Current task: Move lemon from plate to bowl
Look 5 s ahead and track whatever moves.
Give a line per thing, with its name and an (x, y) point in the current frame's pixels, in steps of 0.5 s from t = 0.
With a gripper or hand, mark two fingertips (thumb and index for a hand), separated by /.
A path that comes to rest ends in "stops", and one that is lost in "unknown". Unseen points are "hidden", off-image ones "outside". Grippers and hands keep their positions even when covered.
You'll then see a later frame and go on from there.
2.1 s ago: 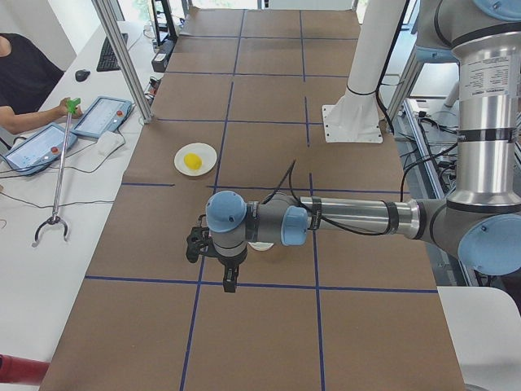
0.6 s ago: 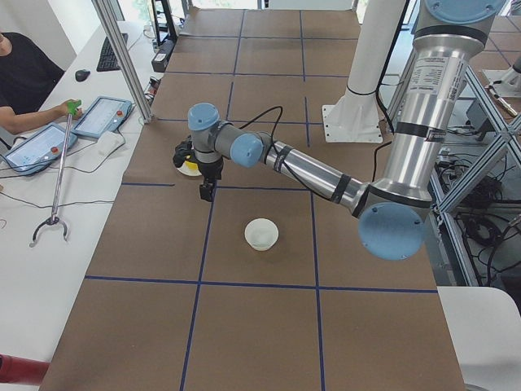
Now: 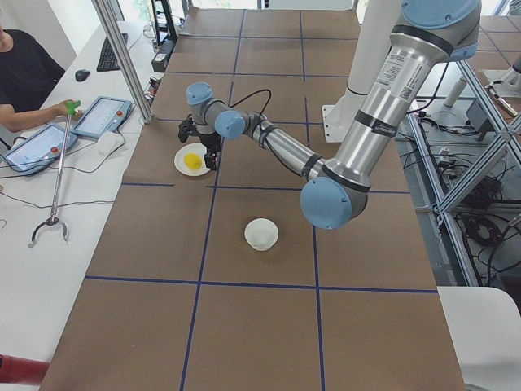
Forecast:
yellow lemon: (193, 161) (193, 161) (193, 161) (193, 161) (193, 161) (193, 161) (193, 161) (190, 156) (208, 170) (232, 193) (244, 211)
black robot gripper: (212, 169)/(213, 162) (198, 157)/(200, 151) (192, 159)/(194, 152) (186, 163)/(189, 155) (187, 165)/(190, 157) (188, 166)/(191, 158) (189, 168)/(193, 159) (186, 164)/(190, 155) (205, 179)/(208, 169) (232, 203)/(234, 191) (247, 222)/(248, 210)
human hand (person's right) on the left: (72, 103)/(81, 112) (65, 99)/(68, 113) (61, 97)/(63, 108) (57, 95)/(61, 102) outside outside outside outside outside outside outside

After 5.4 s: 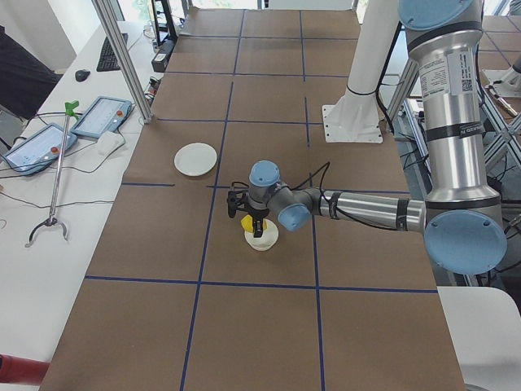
yellow lemon: (253, 224) (256, 231) (257, 236) (258, 236) (258, 236) (258, 236) hidden hidden hidden hidden hidden
black robot gripper: (257, 236)/(258, 223) (261, 241)/(261, 228) (261, 241)/(261, 228) (255, 230)/(256, 218) (244, 240)/(246, 227) (230, 263)/(232, 249) (233, 285)/(235, 271) (235, 292)/(236, 278) (236, 295)/(237, 280) stops
human hand (person's left) on the right: outside outside outside (4, 24)/(1, 13) (19, 44)/(17, 39) (44, 77)/(43, 83) (48, 79)/(47, 85) outside outside outside outside

